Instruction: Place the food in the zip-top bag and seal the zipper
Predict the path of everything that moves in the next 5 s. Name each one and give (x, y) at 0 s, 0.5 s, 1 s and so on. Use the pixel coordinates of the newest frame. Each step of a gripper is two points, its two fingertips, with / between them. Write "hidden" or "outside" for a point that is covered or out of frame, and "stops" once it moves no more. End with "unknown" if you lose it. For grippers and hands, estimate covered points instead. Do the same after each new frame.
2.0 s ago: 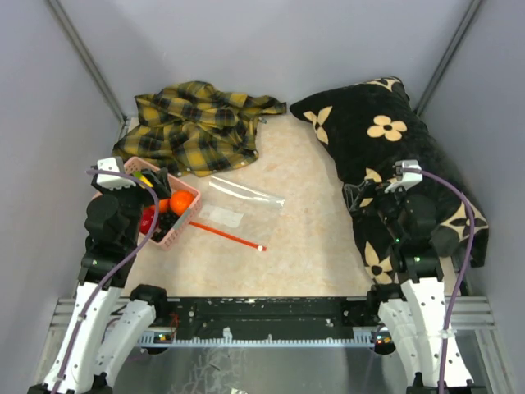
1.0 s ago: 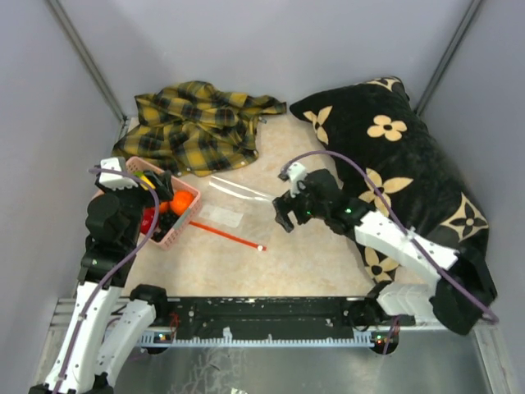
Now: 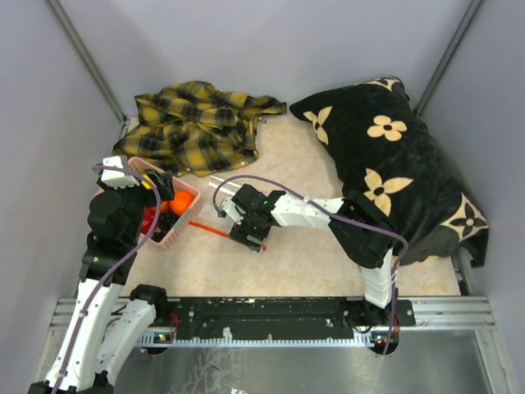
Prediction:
clear zip-top bag with red zipper: (237, 213) (248, 206) (259, 198) (269, 197) (266, 190) (262, 189) (260, 189) (258, 190) (257, 193) stops
robot's left gripper: (140, 176)/(169, 171) (142, 176)/(171, 171) (146, 176)/(174, 172) (183, 191)/(204, 187) (224, 216)/(238, 211) (239, 209)/(248, 206) (242, 197)/(249, 194) (245, 195)/(251, 193) (248, 196)/(248, 196) stops
robot's right gripper: (252, 249)/(261, 227) (255, 237)/(257, 233) (275, 224)/(275, 224) (279, 219)/(279, 218) (270, 215)/(270, 214) (262, 212)/(262, 212) (259, 214)/(259, 214) (258, 216)/(258, 215) (257, 217)/(262, 214) (249, 207)/(261, 201) (253, 205)/(266, 198)

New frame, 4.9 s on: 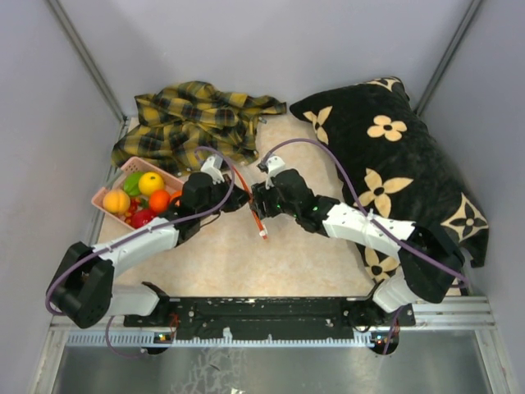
clear zip-top bag with red zipper: (257, 197) (258, 196) (260, 198) (257, 184) (257, 168) (259, 174) (260, 181) (261, 183) (262, 186) (266, 188) (272, 185)
robot's left gripper: (252, 195)/(252, 195) (253, 200)/(253, 200) (255, 201)/(255, 201) (243, 189)/(243, 189) (230, 189)/(230, 189) (232, 198)/(233, 197) (235, 187)/(248, 186) (236, 184)/(236, 184) (228, 191)/(228, 191) (231, 193)/(240, 192) (212, 186)/(232, 183)
robot's right gripper: (251, 206)/(264, 199) (259, 201)/(272, 195) (257, 202)/(267, 197) (274, 178)/(274, 178) (286, 167)/(287, 167) (278, 180)/(279, 180) (271, 193)/(271, 193) (276, 193)/(276, 192) (285, 185)/(286, 185) stops

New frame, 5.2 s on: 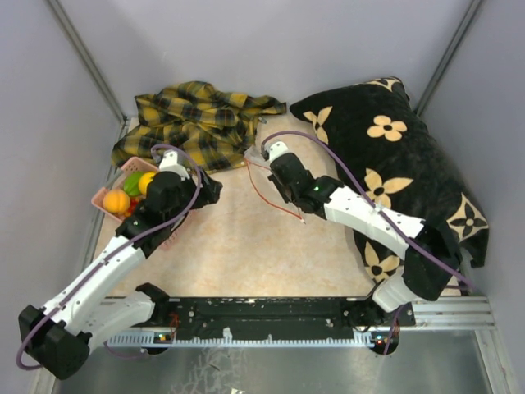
clear zip-top bag with red zipper: (275, 184) (275, 183) (275, 183) (274, 183) (274, 183) (274, 183) (273, 183) (268, 181) (262, 180) (255, 183) (250, 185)
small orange: hidden (160, 202) (161, 203) (164, 204) (166, 205) (179, 204) (190, 198) (209, 193) (221, 189) (233, 185) (235, 186)
large orange: hidden (181, 202) (183, 203) (186, 206) (188, 208) (201, 209) stops
pink plastic basket: (148, 202) (148, 202) (149, 203) (151, 204) (154, 205) (168, 206) (172, 205) stops
yellow lemon: (151, 183) hidden hidden hidden (162, 181) (173, 182) (178, 184) hidden hidden (176, 187) hidden
red apple: hidden (145, 221) (146, 221) (148, 222) (149, 222) (162, 225) (166, 226) (166, 226) (166, 226) (166, 226) hidden
dark grape bunch: hidden (164, 226) (165, 227) (167, 228) (169, 230) (182, 230) stops
yellow-orange peach: (116, 201) hidden hidden hidden (126, 202) (137, 202) (141, 201) hidden hidden (141, 201) (141, 201)
green starfruit: (135, 184) hidden hidden hidden hidden hidden hidden hidden (162, 185) stops
small red berry cluster: (131, 210) hidden hidden hidden (136, 213) (148, 214) (153, 213) (153, 213) hidden hidden hidden
robot's left gripper: (198, 188)/(219, 183) (155, 195)/(180, 183) (142, 195)/(166, 184) (146, 202)/(170, 193) (156, 205)/(177, 196) (179, 205)/(195, 197) (177, 199)/(191, 192) (204, 191)/(216, 184) (219, 187)/(225, 180) (232, 181)/(237, 173) (231, 183)/(238, 175)
robot's right gripper: (287, 186)/(288, 185) (287, 184)/(288, 184) (285, 182)/(286, 182) (285, 182)/(285, 181) (284, 184)/(285, 184) (285, 184)/(286, 184) (287, 184)/(287, 184) (277, 180)/(278, 180) (272, 182)/(273, 182) (266, 187)/(267, 187) (260, 186)/(261, 186)

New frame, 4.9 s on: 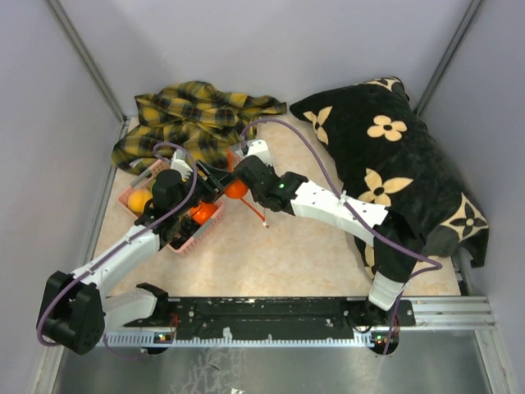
clear zip-top bag with red zipper: (250, 185) (246, 187) (243, 190) (245, 191) (248, 195) (247, 193) (249, 192) (250, 188) (257, 185) (273, 182) (277, 180)
small orange: (235, 186) (233, 187) (232, 187) (235, 185) (247, 191) (254, 198) (257, 202) (254, 200) (259, 201) (278, 199) (287, 194)
robot's left gripper: (232, 183)/(239, 175) (229, 184)/(237, 176) (229, 184)/(237, 175) (227, 182)/(241, 169) (216, 170)/(234, 160) (205, 183)/(226, 177) (210, 194)/(230, 189) (199, 183)/(219, 179) (198, 184)/(223, 180) (193, 186)/(218, 181) (180, 213)/(201, 201)
robot's right gripper: (261, 187)/(262, 186) (252, 186)/(252, 186) (246, 193)/(247, 193) (245, 192)/(245, 192) (251, 189)/(252, 188) (253, 183)/(253, 183) (255, 184)/(256, 184) (273, 177)/(274, 177) (281, 178)/(281, 178) (288, 175)/(289, 174) (293, 168)/(294, 168)

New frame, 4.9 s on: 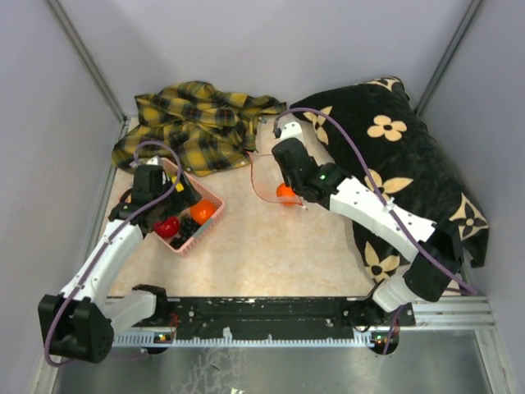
clear zip-top bag with red zipper: (277, 180) (275, 181) (274, 182) (272, 183) (271, 184) (267, 184) (264, 184) (263, 185) stops
small orange: (287, 194) (285, 195) (285, 196) (284, 198) (283, 200) (279, 202) (277, 202) (278, 201) (276, 202) (270, 205) (270, 204)
large orange: (203, 211) (203, 212) (203, 212) (203, 208) (201, 197) (216, 187) (228, 179) (240, 175) (247, 179) (248, 193) (252, 192)
robot's left gripper: (179, 208)/(201, 197) (190, 213)/(209, 201) (195, 214)/(211, 204) (192, 208)/(205, 199) (187, 199)/(200, 191) (209, 186)/(220, 181) (236, 183)/(247, 180) (240, 173)/(255, 169) (233, 174)/(254, 169) (226, 172)/(250, 166) (203, 179)/(229, 174)
robot's right gripper: (293, 169)/(294, 169) (291, 170)/(291, 170) (290, 171)/(290, 171) (288, 172)/(289, 172) (286, 174)/(287, 174) (280, 175)/(281, 174) (277, 175)/(278, 175) (272, 177)/(273, 177) (263, 181)/(264, 180) (262, 179)/(263, 179) (272, 178)/(273, 178)

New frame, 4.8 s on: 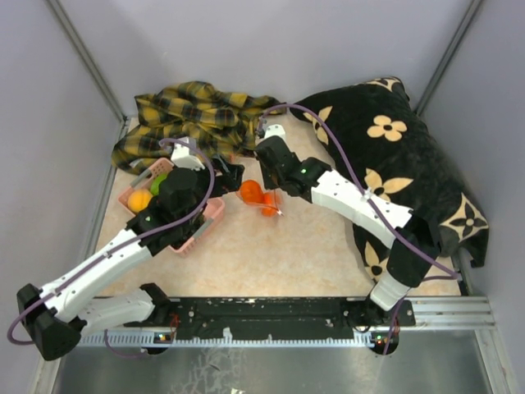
yellow lemon: hidden hidden (178, 188) (181, 193) (184, 198) (189, 198) (190, 198) (186, 196) (184, 195) stops
robot's left gripper: (216, 172)/(242, 166) (183, 189)/(210, 180) (161, 203)/(186, 190) (162, 198)/(181, 181) (169, 201)/(185, 184) (167, 196)/(185, 180) (178, 204)/(199, 191) (177, 207)/(198, 194) (174, 201)/(193, 190) (170, 198)/(189, 185) (172, 195)/(189, 184)
robot's right gripper: (269, 176)/(270, 176) (272, 180)/(273, 180) (272, 184)/(273, 184) (272, 185)/(272, 185) (271, 185)/(272, 185) (272, 185)/(272, 185) (271, 186)/(272, 185) stops

